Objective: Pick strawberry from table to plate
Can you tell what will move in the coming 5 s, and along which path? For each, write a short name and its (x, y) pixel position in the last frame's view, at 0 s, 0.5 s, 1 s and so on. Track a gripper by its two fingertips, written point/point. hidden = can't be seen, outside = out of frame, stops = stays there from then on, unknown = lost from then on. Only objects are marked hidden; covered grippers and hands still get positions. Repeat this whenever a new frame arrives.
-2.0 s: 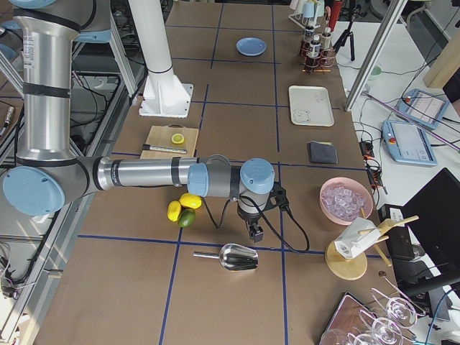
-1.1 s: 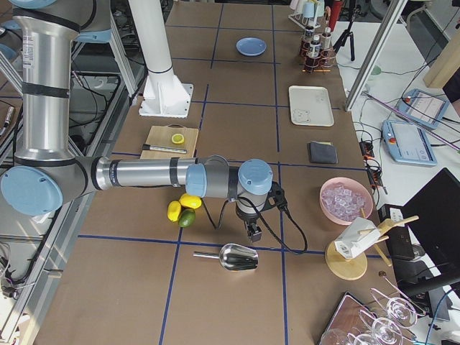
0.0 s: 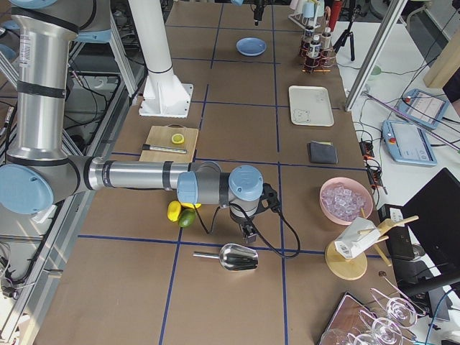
blue plate: (251, 47) (251, 47) (251, 47) (251, 53) (250, 68) (250, 82) (248, 93) (245, 97) (242, 101) stops
robot's left gripper: (259, 19)/(255, 24) (254, 31)/(251, 35) (251, 36)/(248, 40) (250, 40)/(249, 41) (255, 42)/(255, 42) (251, 68)/(251, 69) (244, 88)/(244, 88) (239, 92)/(239, 93) (239, 92)/(239, 92) (239, 89)/(240, 92) (238, 87)/(239, 90)
robot's right gripper: (236, 213)/(247, 237) (236, 213)/(246, 237) (235, 214)/(245, 237) (235, 214)/(245, 237) (236, 210)/(246, 233) (237, 205)/(246, 229) (237, 205)/(246, 228) (236, 198)/(245, 222) (238, 189)/(244, 212) (236, 183)/(239, 203) (234, 185)/(235, 203)

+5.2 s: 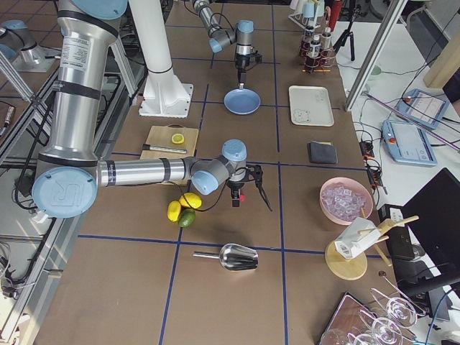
red strawberry: (241, 197) (241, 197) (241, 197) (241, 197) hidden hidden hidden hidden (239, 101) stops
robot's left gripper: (238, 87)/(239, 90) (238, 86)/(240, 90) (238, 86)/(240, 90) (239, 86)/(240, 90) (239, 86)/(240, 90) (242, 77)/(243, 79) (252, 51)/(254, 52) (259, 37)/(260, 37) stops
robot's right gripper: (235, 187)/(236, 205) (237, 187)/(237, 203) (239, 188)/(240, 202) (241, 191)/(241, 202) (241, 191)/(241, 197) (242, 150)/(242, 155) (234, 104)/(233, 109) (236, 97)/(234, 102) (239, 100)/(237, 104) stops

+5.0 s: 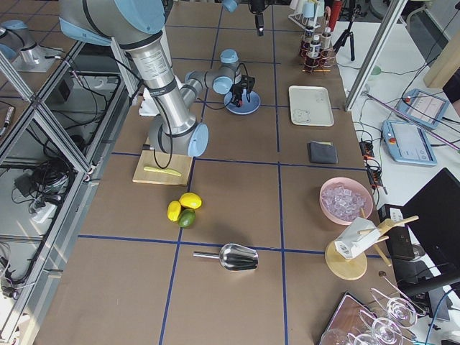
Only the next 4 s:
robot's left gripper: (259, 37)/(260, 37) (258, 37)/(260, 37) (257, 36)/(257, 38) (258, 18)/(255, 23) (258, 0)/(253, 7) outside/(247, 3) outside/(248, 0) outside outside
robot's right gripper: (240, 102)/(238, 107) (242, 91)/(237, 104) (246, 98)/(240, 113) (250, 141)/(249, 160) (253, 182)/(255, 205) (246, 197)/(250, 221) (242, 199)/(246, 223) stops

